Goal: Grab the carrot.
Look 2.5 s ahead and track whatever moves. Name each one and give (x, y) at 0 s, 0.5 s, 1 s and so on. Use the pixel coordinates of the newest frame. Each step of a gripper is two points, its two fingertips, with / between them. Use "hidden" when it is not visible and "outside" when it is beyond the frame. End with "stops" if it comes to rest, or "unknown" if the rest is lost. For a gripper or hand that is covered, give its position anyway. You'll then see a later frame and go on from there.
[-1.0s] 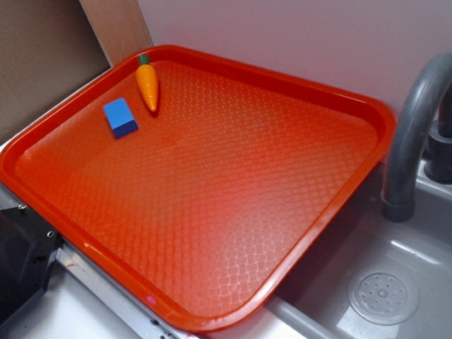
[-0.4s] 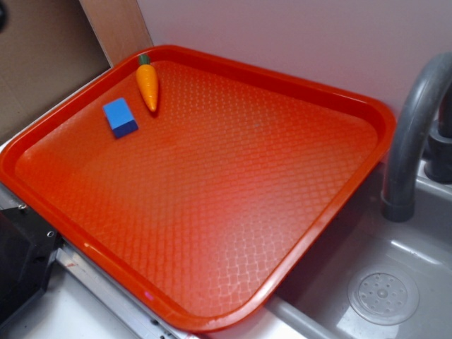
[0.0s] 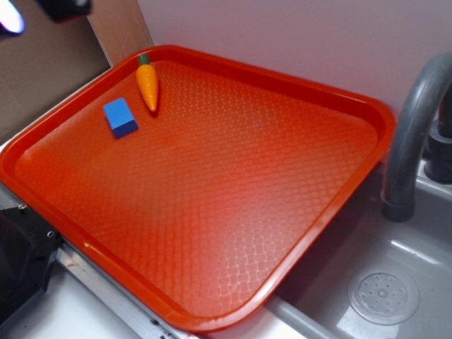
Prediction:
robot's right gripper: (20, 26)/(75, 10) (94, 46)/(143, 31) (115, 60)/(160, 48) (125, 78)/(167, 68) (133, 84)/(170, 75) (136, 84)/(167, 77)

